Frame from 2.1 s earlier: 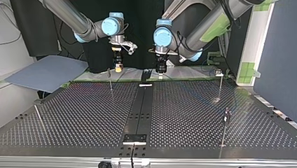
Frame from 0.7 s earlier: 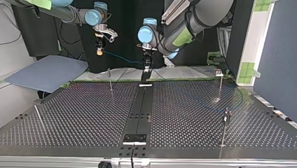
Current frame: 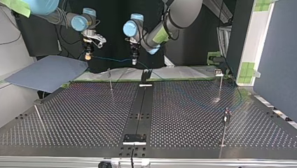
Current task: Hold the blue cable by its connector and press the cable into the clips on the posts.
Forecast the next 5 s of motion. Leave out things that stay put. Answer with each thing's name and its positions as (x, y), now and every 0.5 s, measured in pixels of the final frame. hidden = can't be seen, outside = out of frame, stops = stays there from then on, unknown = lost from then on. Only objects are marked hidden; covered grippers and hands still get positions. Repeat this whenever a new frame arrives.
blue cable: (169, 83) (168, 81) (166, 82) (164, 84) (163, 84) (162, 84) (161, 85) (161, 86) stops
robot's left gripper: (135, 63) (134, 63) (135, 65) (130, 71) (130, 71) (128, 68) (126, 70) (127, 75) (126, 70) stops
robot's right gripper: (89, 56) (85, 59) (85, 58) (80, 62) (78, 63) (76, 63) (75, 66) stops

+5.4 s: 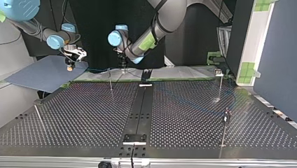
blue cable: (160, 88) (160, 88) (161, 90) (160, 93) (160, 94) (160, 95) (159, 94) (156, 94) (154, 93) (155, 94) (158, 93)
robot's left gripper: (125, 73) (126, 73) (129, 79) (130, 84) (131, 88) (133, 89) (134, 89) (137, 90) (137, 90) (135, 88) (135, 86)
robot's right gripper: (72, 67) (73, 68) (79, 70) (77, 73) (77, 77) (77, 81) (74, 86) (67, 85) (57, 85) (62, 88) (66, 86)

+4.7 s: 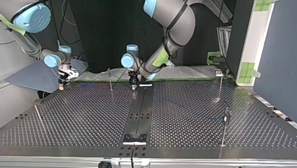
blue cable: (156, 94) (158, 92) (159, 88) stops
robot's left gripper: (135, 88) (134, 83) (124, 74) (112, 61) (111, 63) (111, 64) (111, 66) (111, 66) (112, 66) (107, 59) (104, 63)
robot's right gripper: (64, 87) (66, 86) (67, 86) (69, 86) (71, 86) (72, 87) (72, 87) (73, 87) (74, 87) stops

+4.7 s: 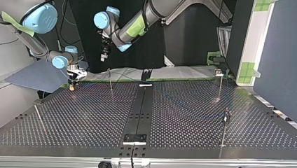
blue cable: (160, 88) (160, 88) (160, 88) (160, 88) (160, 88) (161, 88) (163, 87) (164, 89) (165, 90) (166, 92) (165, 93)
robot's left gripper: (105, 59) (105, 64) (106, 64) (112, 65) (118, 62) (124, 59) (134, 57) (146, 52) (159, 42) (171, 35) (174, 36)
robot's right gripper: (75, 87) (76, 86) (77, 86) (77, 86) (74, 87) (72, 90) (81, 89) (91, 83) (98, 76) (109, 63) (117, 46)

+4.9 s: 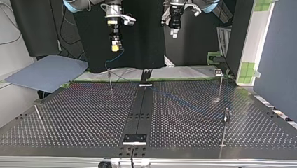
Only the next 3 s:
robot's left gripper: (174, 35) (177, 42) stops
robot's right gripper: (117, 49) (115, 43) (112, 43) stops

